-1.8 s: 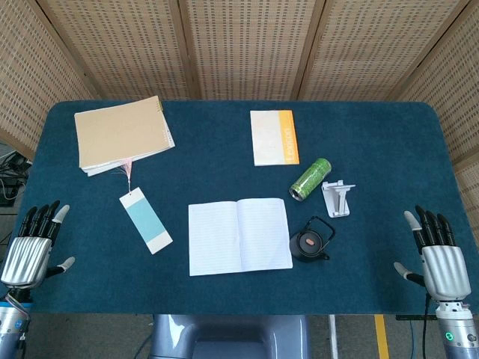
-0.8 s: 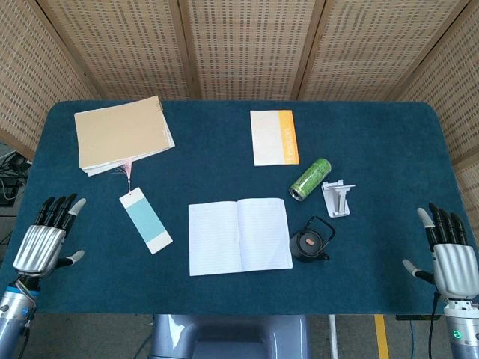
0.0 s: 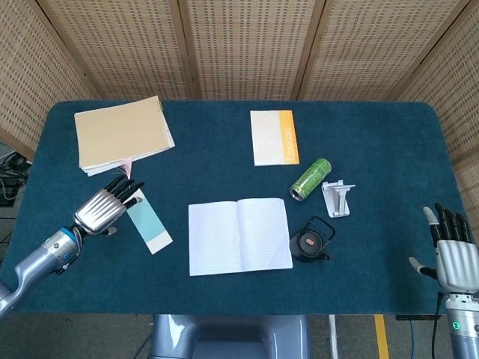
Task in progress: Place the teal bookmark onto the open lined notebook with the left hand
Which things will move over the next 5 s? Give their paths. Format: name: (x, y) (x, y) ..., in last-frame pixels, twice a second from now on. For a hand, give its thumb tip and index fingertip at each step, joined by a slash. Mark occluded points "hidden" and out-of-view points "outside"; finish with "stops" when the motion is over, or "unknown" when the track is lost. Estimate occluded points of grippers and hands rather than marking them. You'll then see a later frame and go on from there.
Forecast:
teal bookmark with pink tassel: (146, 220) (146, 220) (146, 220) (146, 220) (146, 220) (145, 220) (146, 221) (156, 216) (179, 214) (203, 220) (216, 229)
left hand: (115, 230)/(141, 199) (124, 231)/(150, 205) (131, 234)/(157, 209) (137, 236)/(162, 213) (138, 236)/(162, 214) (139, 236)/(162, 214) (140, 236)/(163, 215) (151, 232)/(175, 213) (177, 230)/(199, 215) (203, 233)/(223, 224) (218, 239)/(237, 235)
right hand: (410, 258)/(425, 208) (412, 259)/(427, 209) (413, 259)/(427, 209) (413, 259)/(427, 209) (412, 259)/(427, 209) (412, 259)/(427, 209) (412, 259)/(427, 209) (413, 258)/(428, 209) (416, 258)/(434, 207) (421, 257)/(440, 207) (423, 256)/(444, 206)

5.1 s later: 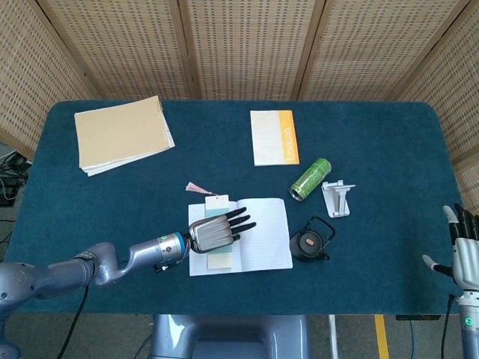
teal bookmark with pink tassel: (218, 231) (222, 232) (227, 235) stops
left hand: (221, 241)/(239, 237) (225, 242)/(244, 239) (228, 242)/(247, 239) (227, 245)/(257, 236) (208, 234)/(238, 224) (198, 231)/(223, 224) (196, 228)/(219, 219) (203, 228)/(224, 221) (206, 228)/(227, 220) (207, 227)/(229, 218) (186, 220)/(214, 188)

